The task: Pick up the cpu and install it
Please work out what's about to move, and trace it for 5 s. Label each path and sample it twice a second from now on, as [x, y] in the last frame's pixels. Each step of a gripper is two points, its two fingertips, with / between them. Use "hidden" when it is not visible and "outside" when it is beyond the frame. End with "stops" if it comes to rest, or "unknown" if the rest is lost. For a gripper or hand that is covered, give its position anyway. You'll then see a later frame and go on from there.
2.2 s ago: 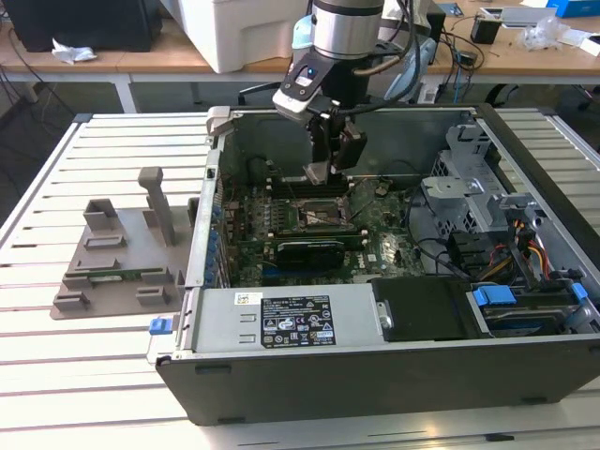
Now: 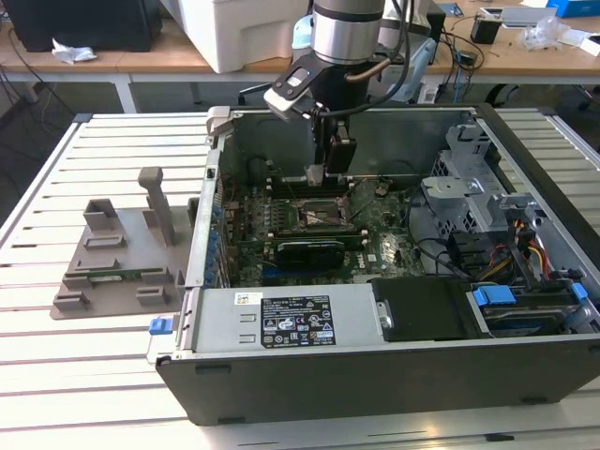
square silver CPU: [322, 175] [322, 179] [323, 186] [323, 192] [322, 198] [322, 202] [322, 206] [322, 210] stops
gripper: [327, 186]/[321, 167] [327, 190]/[320, 171] [327, 196]/[321, 177] [326, 203]/[322, 185] [326, 208]/[321, 190] [325, 210]/[321, 192] [324, 215]/[320, 197] [323, 220]/[320, 202] stops

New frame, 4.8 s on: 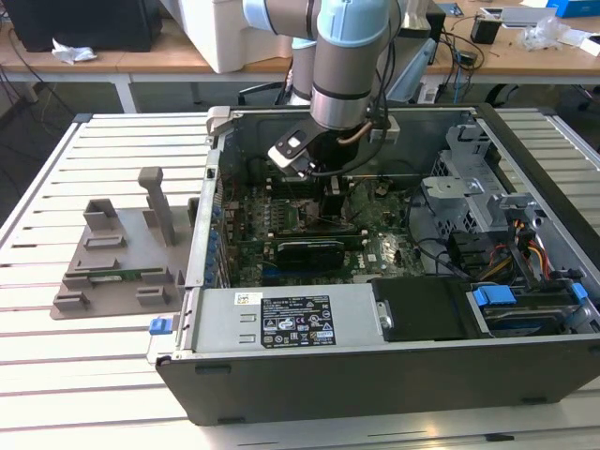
gripper: [323, 223]/[319, 205] [323, 224]/[320, 205] [323, 224]/[320, 206] [324, 224]/[320, 202] [324, 216]/[321, 197] [323, 212]/[321, 206] [318, 212]/[318, 211] [318, 213]/[318, 213] [323, 213]/[323, 212] [324, 199]/[324, 199] [326, 178]/[326, 177]

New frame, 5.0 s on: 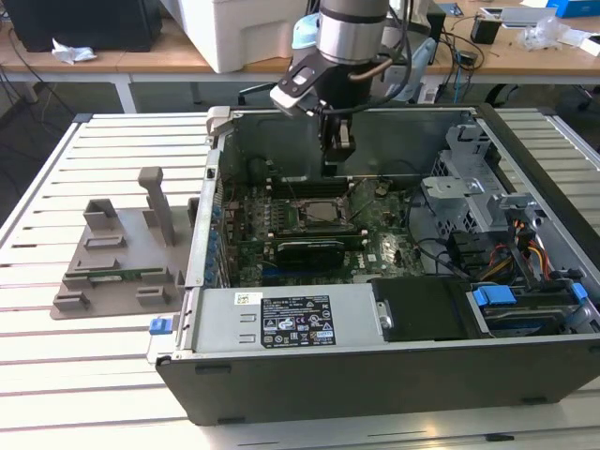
hinged metal CPU socket cover: [359, 199] [359, 199] [359, 199] [359, 199] [359, 199] [359, 199] [359, 199] [359, 199] [359, 199] [353, 197] [347, 195]
gripper: [326, 178]/[326, 177] [327, 168]/[327, 168] [327, 168]/[327, 167] [327, 168]/[327, 167] [340, 167]/[340, 167] [355, 167]/[355, 167] [373, 167]/[373, 167] [384, 172]/[384, 172] [383, 181]/[383, 181] [375, 190]/[374, 190] [358, 191]/[358, 191]

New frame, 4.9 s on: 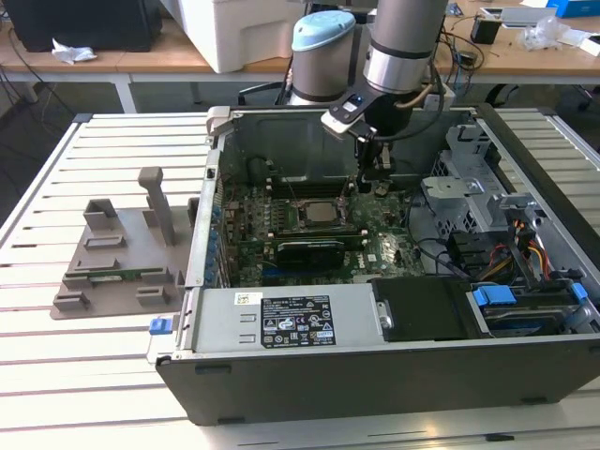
hinged metal CPU socket cover: [348, 195] [344, 194] [335, 200] [322, 209] stops
gripper: [360, 191]/[360, 191] [353, 191]/[353, 191] [349, 192]/[349, 191] [341, 194]/[341, 194] [323, 201]/[323, 201] [308, 207]/[308, 206] [300, 208]/[300, 208] [299, 210]/[299, 210] [307, 210]/[307, 210] [318, 208]/[318, 208] [321, 188]/[321, 188]

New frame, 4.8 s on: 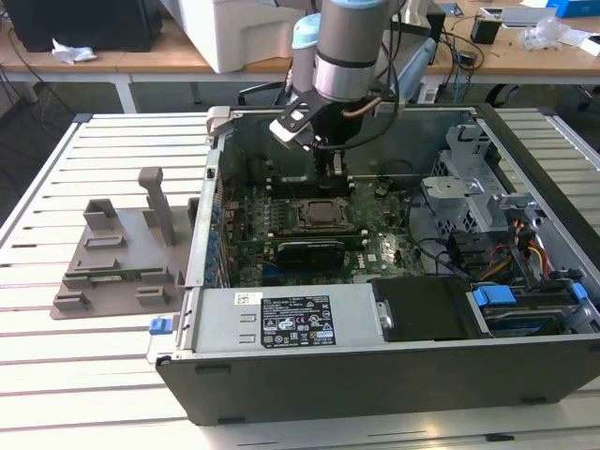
gripper: [320, 198]/[320, 197] [322, 177]/[322, 177] stops

